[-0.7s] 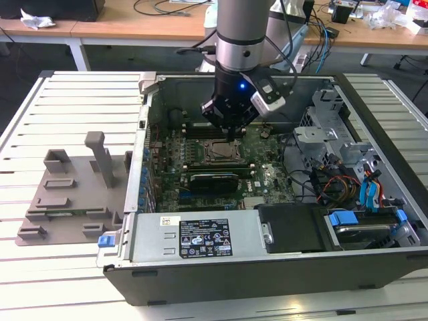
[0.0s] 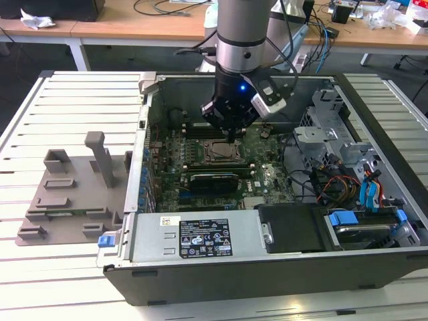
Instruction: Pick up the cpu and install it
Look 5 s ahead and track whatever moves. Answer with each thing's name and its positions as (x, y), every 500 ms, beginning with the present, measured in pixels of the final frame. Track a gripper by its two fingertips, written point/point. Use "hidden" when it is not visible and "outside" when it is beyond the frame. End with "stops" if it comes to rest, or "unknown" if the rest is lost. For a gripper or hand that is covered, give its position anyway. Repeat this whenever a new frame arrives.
gripper: (230, 141)/(230, 141) (231, 144)/(231, 144) (231, 150)/(231, 150) (230, 152)/(230, 152) (226, 150)/(226, 150) (224, 149)/(224, 149) (221, 153)/(221, 153) (215, 157)/(215, 157) (213, 161)/(212, 161) (206, 163)/(206, 163) (203, 163)/(203, 163)

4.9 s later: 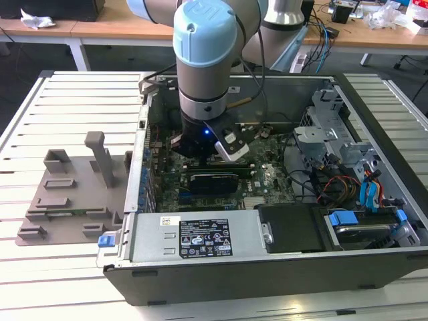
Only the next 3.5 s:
gripper: (204, 163)/(204, 163) (202, 163)/(202, 163) (202, 161)/(202, 161) (202, 162)/(201, 162) (204, 159)/(203, 159) (211, 157)/(211, 157) (220, 149)/(220, 149) (220, 143)/(220, 143)

